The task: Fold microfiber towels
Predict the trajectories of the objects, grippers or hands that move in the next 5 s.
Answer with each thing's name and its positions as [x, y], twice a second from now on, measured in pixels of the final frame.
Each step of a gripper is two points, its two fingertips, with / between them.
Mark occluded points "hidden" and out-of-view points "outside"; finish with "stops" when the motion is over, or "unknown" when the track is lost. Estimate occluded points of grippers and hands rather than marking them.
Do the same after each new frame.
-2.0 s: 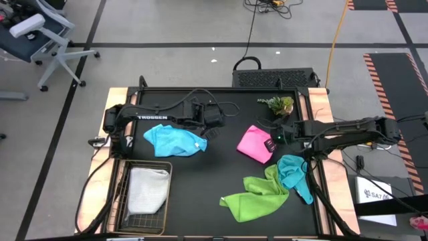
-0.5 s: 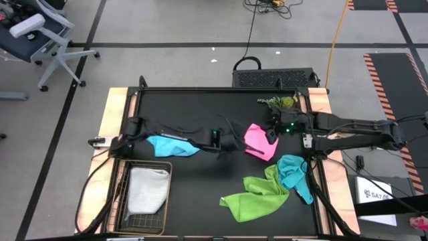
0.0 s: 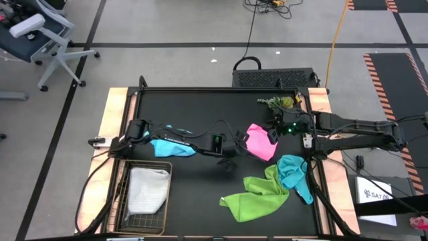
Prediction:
pink microfiber towel: [259, 143] [260, 143] [260, 142] [260, 142] [258, 140] [253, 137] [226, 110] [179, 128] [175, 153] [173, 149] [175, 128]
robot's left gripper: [247, 148]/[244, 154] [248, 141]/[245, 147] [248, 146]/[245, 152] [247, 144]/[244, 150] [246, 142]/[246, 143] [249, 128]/[249, 128] [218, 101]/[218, 101] [172, 116]/[172, 116] [164, 145]/[164, 145] [165, 138]/[165, 138] [166, 116]/[166, 116]
robot's right gripper: [262, 127]/[266, 123] [262, 127]/[266, 123] [262, 127]/[266, 123] [262, 127]/[266, 123] [263, 125]/[267, 121] [263, 125]/[267, 121] [262, 123]/[266, 119] [261, 117]/[264, 113] [261, 113]/[265, 109] [229, 142]/[229, 141] [193, 159]/[193, 159]

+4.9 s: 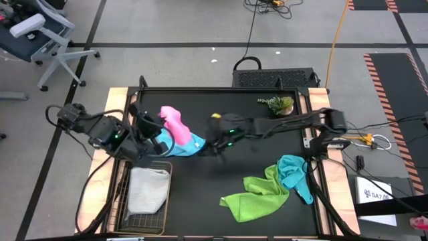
pink microfiber towel: [175, 125] [174, 139] [163, 162] [152, 185] [140, 209] [146, 212] [150, 211] [151, 203] [149, 197] [147, 191] [146, 190]
robot's left gripper: [167, 118]/[167, 118] [162, 135]/[162, 135] [139, 178]/[139, 178] [132, 206]/[132, 206] [135, 206]/[135, 206] [142, 218]/[142, 218] [142, 208]/[142, 208] [138, 187]/[138, 187] [135, 169]/[135, 169] [141, 172]/[141, 172] [134, 169]/[141, 173]
robot's right gripper: [198, 155]/[198, 155] [199, 146]/[199, 146] [211, 130]/[211, 130] [216, 129]/[216, 129] [219, 128]/[219, 128] [218, 126]/[218, 126] [218, 126]/[218, 126] [218, 125]/[218, 125] stops

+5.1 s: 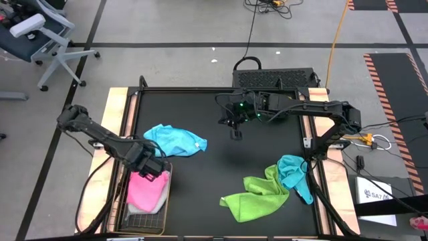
green microfiber towel: [258, 197] [258, 197] [258, 197] [258, 197] [258, 197] [258, 197] [258, 197] [254, 188] [248, 173] [242, 158] [240, 141]
robot's left gripper: [133, 165]/[140, 171] [153, 137]/[162, 141] [158, 115]/[167, 118] [166, 108]/[175, 112] [185, 108]/[192, 113] [214, 119]/[220, 126] [213, 113]/[218, 120] [213, 114]/[218, 120] [212, 114]/[218, 120] [212, 114]/[218, 120] [225, 114]/[230, 120]
robot's right gripper: [219, 122]/[219, 122] [219, 124]/[219, 124] [228, 142]/[228, 142] [248, 162]/[248, 162] [266, 166]/[266, 166] [271, 172]/[271, 170] [272, 182]/[270, 176] [275, 185]/[273, 178] [265, 178]/[265, 178] [249, 139]/[249, 139] [248, 118]/[248, 118]

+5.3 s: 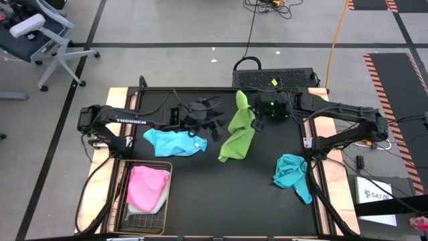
green microfiber towel: [239, 131] [233, 131] [233, 125] [233, 119] [233, 105] [235, 101] [229, 105] [219, 103] [214, 107] [213, 108] [207, 111]
robot's left gripper: [224, 113]/[229, 120] [226, 110]/[231, 117] [229, 114]/[234, 121] [230, 111]/[236, 118] [223, 96]/[229, 103] [218, 95]/[223, 104] [223, 101]/[228, 111] [213, 92]/[221, 99] [212, 94]/[219, 101] [211, 94]/[213, 96] [202, 87]/[202, 87]
robot's right gripper: [248, 108]/[248, 108] [241, 103]/[241, 103] [245, 105]/[245, 105] [238, 114]/[238, 114] [244, 78]/[244, 78] [245, 80]/[245, 80] [236, 79]/[236, 79] [222, 80]/[222, 80] [219, 83]/[219, 83] [221, 88]/[221, 88] [223, 97]/[223, 97]

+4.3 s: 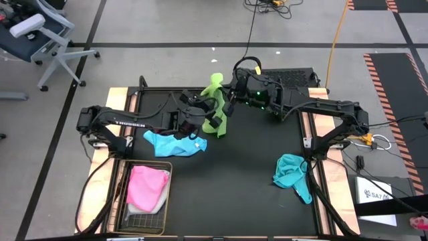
green microfiber towel: [215, 107] [209, 110] [204, 112] [204, 119] [204, 125] [205, 130] [207, 129] [211, 128] stops
robot's left gripper: [209, 93]/[216, 98] [206, 91]/[207, 91] [195, 88]/[195, 88] [192, 90]/[192, 90] [202, 109]/[202, 109] [200, 102]/[200, 102] [203, 98]/[203, 98] [211, 97]/[211, 97] [210, 95]/[210, 95] [211, 96]/[211, 96] [212, 99]/[212, 99]
robot's right gripper: [220, 86]/[220, 86] [224, 94]/[224, 94] [227, 105]/[227, 104] [223, 111]/[225, 103] [219, 121]/[222, 113] [218, 137]/[218, 128] [218, 133]/[219, 124] [216, 133]/[218, 125] [221, 127]/[223, 119] [220, 126]/[223, 118] [223, 115]/[226, 107]

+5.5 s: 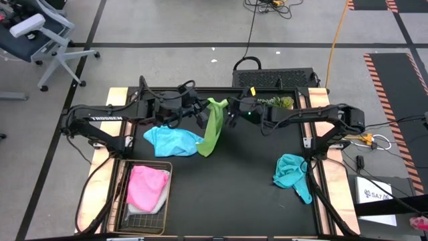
green microfiber towel: [213, 126] [214, 125] [236, 90] [232, 111] [231, 100] [231, 98] [231, 129] [231, 112] [233, 94] [238, 113] [238, 128]
robot's left gripper: [212, 99]/[212, 99] [210, 95]/[210, 95] [210, 72]/[210, 72] [212, 86]/[212, 86] [207, 69]/[207, 69] [208, 89]/[208, 89] [211, 126]/[211, 126] [208, 75]/[208, 75] [206, 74]/[206, 74] [208, 112]/[208, 112] [210, 138]/[210, 138]
robot's right gripper: [224, 103]/[228, 96] [234, 111]/[234, 110] [265, 76]/[265, 75] [256, 97]/[256, 97] [262, 76]/[262, 76] [258, 96]/[258, 96] [255, 137]/[255, 137] [260, 90]/[260, 90] [265, 84]/[265, 84] [263, 124]/[263, 124] [260, 156]/[260, 156]

